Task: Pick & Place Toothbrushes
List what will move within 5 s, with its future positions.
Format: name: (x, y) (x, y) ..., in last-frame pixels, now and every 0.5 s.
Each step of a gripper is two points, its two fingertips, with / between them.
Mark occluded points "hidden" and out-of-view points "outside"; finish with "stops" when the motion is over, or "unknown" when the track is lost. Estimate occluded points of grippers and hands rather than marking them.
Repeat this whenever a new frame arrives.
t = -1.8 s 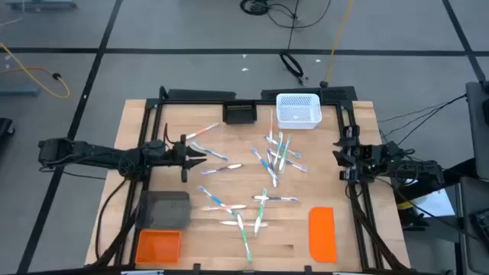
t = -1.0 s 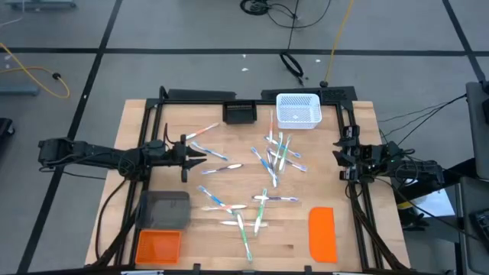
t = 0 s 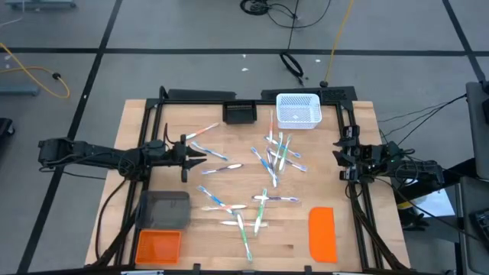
robot's right gripper: (326, 154)/(327, 147) (326, 154)/(327, 147) (326, 154)/(327, 147) (327, 152)/(327, 146) (316, 152)/(316, 146) (286, 160)/(286, 154) (286, 170)/(285, 164) (287, 173)/(285, 163) (283, 172)/(281, 163) (279, 169)/(278, 161) (279, 165)/(279, 164)

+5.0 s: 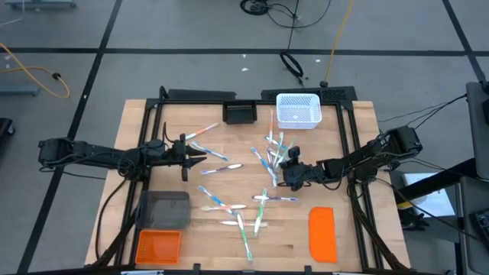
green and white toothbrush: (283, 156) (285, 154) (281, 157) (275, 159) (270, 161) (269, 161) (268, 161) (267, 160) stops
robot's left gripper: (207, 154)/(207, 158) (207, 154)/(207, 158) (207, 152)/(207, 156) (208, 156)/(208, 160) (230, 162)/(230, 167) (255, 164)/(255, 170) (256, 157)/(256, 170) (256, 156)/(256, 169) (261, 156)/(261, 169) (269, 159)/(269, 171) (269, 168)/(269, 168)
robot's right gripper: (279, 165)/(279, 164) (279, 163)/(279, 163) (275, 164)/(275, 164) (266, 167)/(266, 167) (264, 165)/(264, 165) stops

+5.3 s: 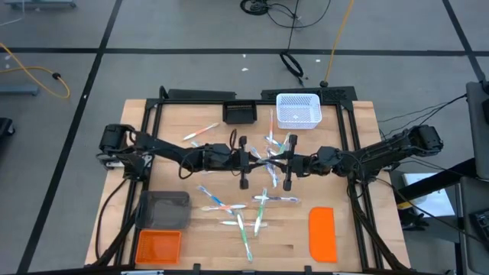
green and white toothbrush: (262, 160) (248, 145) (241, 113) (240, 103) (239, 102) (240, 105) (242, 106) (245, 107) stops
robot's left gripper: (266, 163)/(266, 163) (251, 142)/(251, 142) (244, 112)/(244, 112) (244, 102)/(244, 102) (243, 101)/(243, 101) (243, 105)/(244, 105) (240, 104)/(243, 108) (239, 102)/(243, 106) (216, 116)/(218, 121) (205, 121)/(208, 126) (194, 130)/(198, 136)
robot's right gripper: (264, 156)/(264, 156) (266, 156)/(267, 152) (268, 171)/(268, 166) stops

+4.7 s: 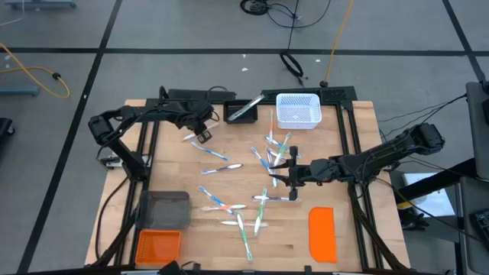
orange and white toothbrush: (201, 131) (201, 132) (201, 133) (202, 135) (213, 141) (228, 146) (245, 156) (258, 161) stops
robot's left gripper: (199, 125)/(202, 129) (192, 130)/(197, 138) (195, 139)/(196, 140) (197, 140)/(197, 140) (207, 140)/(207, 141) (228, 149)/(228, 150) (246, 162)/(246, 162) (257, 163)/(257, 164) stops
robot's right gripper: (269, 174)/(269, 169) (269, 174)/(269, 168) (269, 174)/(269, 168) (269, 174)/(269, 168) (269, 174)/(269, 168) (268, 173)/(269, 168) (267, 169)/(267, 163) (261, 168)/(262, 161) (259, 167)/(260, 159) (259, 165)/(259, 159) (259, 163)/(259, 162)

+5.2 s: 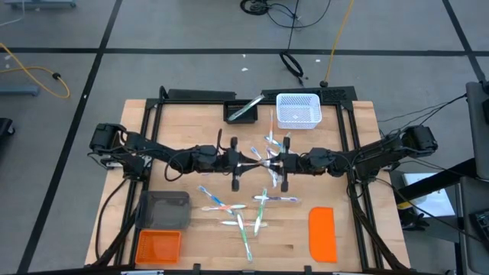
orange and white toothbrush: (258, 163) (267, 153) (280, 131) (290, 114) (298, 109) stops
robot's left gripper: (259, 163)/(259, 165) (258, 157)/(258, 165) (256, 158)/(257, 166) (256, 158)/(257, 166) (256, 158)/(257, 166) (256, 158)/(257, 166) (256, 158)/(257, 166) (256, 158)/(257, 166) (255, 145)/(257, 152) (268, 145)/(271, 152) (268, 132)/(272, 136)
robot's right gripper: (259, 162)/(259, 161) (269, 151)/(269, 151) (282, 130)/(282, 130) (294, 111)/(294, 111) (300, 105)/(300, 105) (301, 105)/(301, 105) (302, 106)/(303, 104) (300, 105)/(304, 101) (297, 105)/(302, 100) (294, 115)/(299, 108) (295, 118)/(300, 112)

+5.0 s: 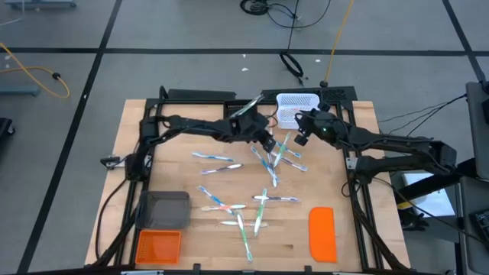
orange and white toothbrush: (271, 126) (271, 126) (271, 126) (271, 126) (271, 124) (268, 118) (272, 122) (282, 133) (280, 134) (282, 128) (284, 131)
robot's left gripper: (268, 132)/(272, 136) (268, 132)/(273, 136) (268, 134)/(272, 138) (268, 137)/(272, 140) (266, 140)/(266, 140) (262, 134)/(262, 134) (261, 137)/(261, 137) (268, 145)/(268, 145) (267, 144)/(267, 144) (271, 145)/(271, 145) (271, 147)/(271, 147)
robot's right gripper: (295, 118)/(300, 112) (295, 118)/(299, 112) (295, 118)/(299, 112) (294, 119)/(298, 113) (294, 119)/(298, 113) (294, 119)/(298, 114) (287, 126)/(290, 120) (278, 136)/(279, 130) (277, 144)/(277, 136) (277, 142)/(277, 135) (277, 139)/(277, 133)

